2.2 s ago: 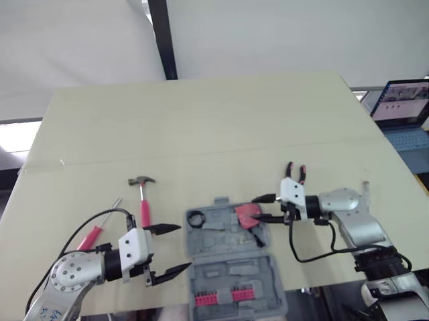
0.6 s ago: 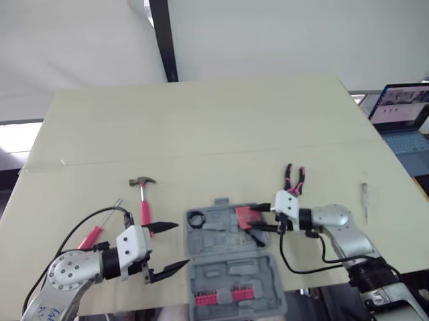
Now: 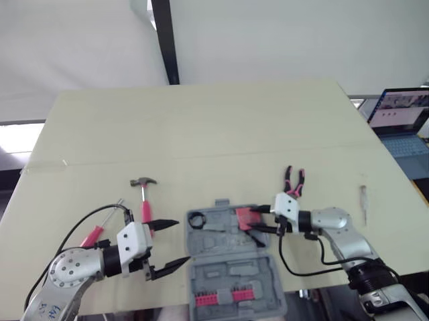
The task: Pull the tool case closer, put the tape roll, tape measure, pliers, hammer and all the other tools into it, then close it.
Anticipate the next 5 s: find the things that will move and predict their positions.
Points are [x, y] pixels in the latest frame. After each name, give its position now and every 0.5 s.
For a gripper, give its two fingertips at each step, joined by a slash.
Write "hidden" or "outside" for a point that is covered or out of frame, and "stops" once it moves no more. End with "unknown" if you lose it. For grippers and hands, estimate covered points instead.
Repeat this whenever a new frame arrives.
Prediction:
pink tape measure: [249, 218] [250, 219] [250, 219] [251, 219] [254, 218] [255, 218] [254, 218] [259, 219] [257, 219] [253, 217] [252, 217]
pink and black pliers: [294, 189] [296, 191] [296, 191] [298, 191] [302, 189] [303, 189] [302, 189] [308, 193] [306, 191] [302, 188] [300, 187]
black tape roll: [196, 220] [198, 221] [198, 221] [200, 220] [202, 218] [202, 218] [202, 218] [206, 217] [204, 217] [201, 217] [199, 217]
clear tester screwdriver: [364, 204] [365, 208] [365, 208] [368, 208] [375, 207] [376, 208] [374, 207] [382, 213] [379, 210] [375, 206] [374, 205]
left gripper: [180, 222]/[191, 256] [180, 220]/[191, 254] [181, 220]/[192, 254] [172, 225]/[186, 258] [156, 237]/[174, 265] [158, 235]/[178, 266] [170, 210]/[188, 241] [177, 210]/[191, 242] [193, 205]/[201, 241] [204, 199]/[211, 236] [208, 195]/[216, 232]
right gripper: [249, 209]/[247, 225] [250, 211]/[249, 226] [249, 210]/[247, 225] [272, 220]/[268, 240] [317, 239]/[308, 267] [323, 243]/[315, 273] [315, 242]/[308, 270] [319, 227]/[305, 250] [316, 206]/[297, 218] [300, 198]/[287, 206] [299, 193]/[282, 199]

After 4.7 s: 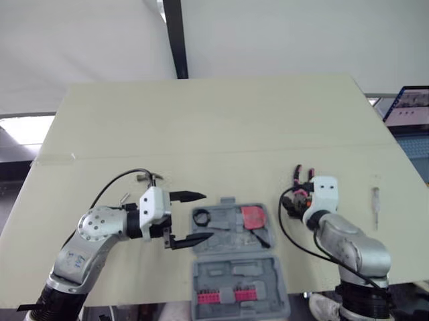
pink and black pliers: [302, 188] [299, 187] [298, 187] [303, 185] [267, 200] [239, 234] [225, 239] [219, 240] stops
left gripper: [207, 197]/[214, 233] [208, 194]/[217, 231] [204, 196]/[214, 231] [197, 194]/[207, 228] [182, 197]/[196, 228] [171, 216]/[185, 248] [166, 220]/[179, 254] [167, 219]/[180, 253] [170, 217]/[184, 250] [174, 214]/[189, 247] [182, 210]/[197, 243]
right gripper: [298, 193]/[283, 200] [299, 193]/[282, 198] [296, 193]/[288, 197] [307, 193]/[302, 197] [286, 203]/[284, 211] [259, 231]/[260, 239] [244, 234]/[244, 242] [235, 235]/[236, 242] [236, 233]/[238, 248] [237, 231]/[240, 250] [230, 231]/[232, 235]

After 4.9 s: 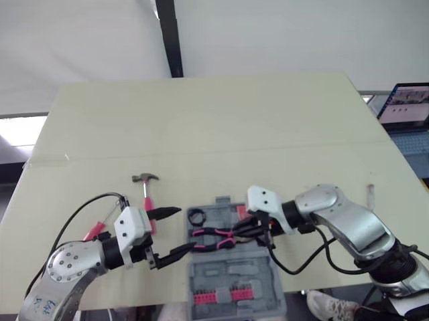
left gripper: [182, 209]/[197, 242] [183, 211]/[197, 245] [184, 214]/[197, 249] [182, 216]/[195, 252] [180, 220]/[192, 255] [177, 223]/[190, 257] [176, 221]/[188, 256] [176, 220]/[187, 254] [176, 220]/[188, 254] [176, 221]/[189, 254] [166, 222]/[180, 251]
right gripper: [231, 230]/[233, 234] [227, 233]/[229, 236] [223, 236]/[225, 239] [222, 237]/[224, 240] [222, 238]/[224, 241] [222, 239]/[224, 242] [222, 240]/[224, 243] [223, 241]/[224, 244] [233, 233]/[235, 237] [246, 224]/[247, 227] [304, 217]/[295, 242]

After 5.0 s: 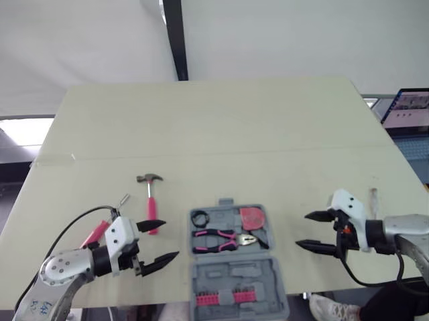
grey tool case: [237, 264] [237, 264] [237, 264] [237, 264] [237, 264] [237, 264] [237, 263] [239, 259] [240, 251] [240, 244] [239, 239]
pink tape measure: [252, 219] [252, 219] [253, 219] [253, 219] [253, 219] [254, 219] [255, 219] [255, 215] [256, 209] [256, 204] [256, 200]
pink and black pliers: [223, 241] [223, 241] [224, 241] [224, 241] [224, 241] [224, 241] [225, 240] [226, 236] [227, 228] [228, 223] [227, 219]
black tape roll: [200, 219] [200, 219] [201, 219] [201, 219] [201, 219] [202, 219] [202, 217] [203, 214] [205, 208] [206, 202] [205, 199]
left gripper: [166, 222]/[180, 251] [173, 235]/[182, 254] [181, 248]/[184, 257] [186, 257]/[186, 259] [187, 258]/[188, 260] [188, 259]/[189, 261] [194, 257]/[194, 259] [199, 251]/[200, 253] [202, 244]/[202, 246] [202, 238]/[203, 240] [202, 233]/[203, 235]
right gripper: [304, 217]/[295, 242] [299, 229]/[293, 245] [293, 241]/[291, 249] [287, 249]/[287, 252] [282, 251]/[282, 254] [276, 254]/[276, 256] [272, 253]/[272, 255] [270, 248]/[271, 250] [270, 240]/[271, 242] [270, 235]/[270, 237] [268, 231]/[269, 233]

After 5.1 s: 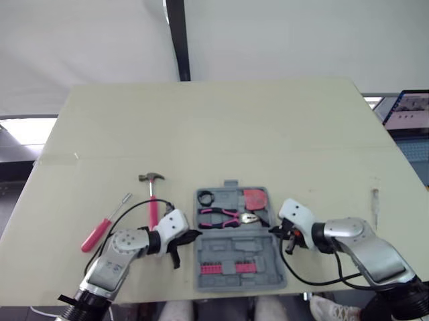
grey tool case: [239, 238] [237, 236] [236, 234] stops
pink and black pliers: [227, 218] [225, 216] [224, 214] stops
left gripper: [202, 232]/[202, 234] [201, 230]/[201, 232] [199, 228]/[200, 230] [199, 227]/[199, 229] [199, 226]/[199, 228] [199, 225]/[200, 227] [199, 224]/[199, 226] [190, 223]/[191, 226] [176, 225]/[179, 230] [143, 244]/[166, 271] [156, 242]/[177, 273]
right gripper: [268, 230]/[269, 232] [266, 228]/[267, 230] [264, 226]/[265, 228] [264, 225]/[264, 227] [263, 224]/[264, 226] [263, 223]/[264, 225] [262, 222]/[263, 224] [281, 226]/[281, 228] [304, 232]/[303, 236] [319, 236]/[309, 260] [317, 232]/[308, 257]

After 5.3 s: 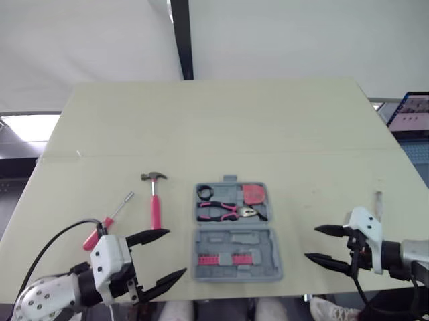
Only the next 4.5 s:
clear tester screwdriver: [379, 210] [378, 209] [376, 207] [376, 207] [377, 205] [374, 204] [344, 204] [280, 211] [237, 229] [221, 228]
left gripper: [170, 231]/[187, 268] [208, 220]/[210, 265] [209, 219]/[212, 258] [208, 220]/[212, 263] [205, 220]/[210, 262] [203, 220]/[209, 262] [191, 220]/[201, 260] [167, 222]/[183, 255] [151, 227]/[172, 257] [151, 231]/[171, 261]
right gripper: [314, 229]/[304, 254] [359, 235]/[337, 249] [379, 229]/[369, 231] [377, 213]/[354, 206] [379, 210]/[354, 205] [375, 207]/[358, 204] [344, 207]/[340, 210] [285, 210]/[282, 216] [244, 225]/[243, 230] [227, 225]/[227, 230]

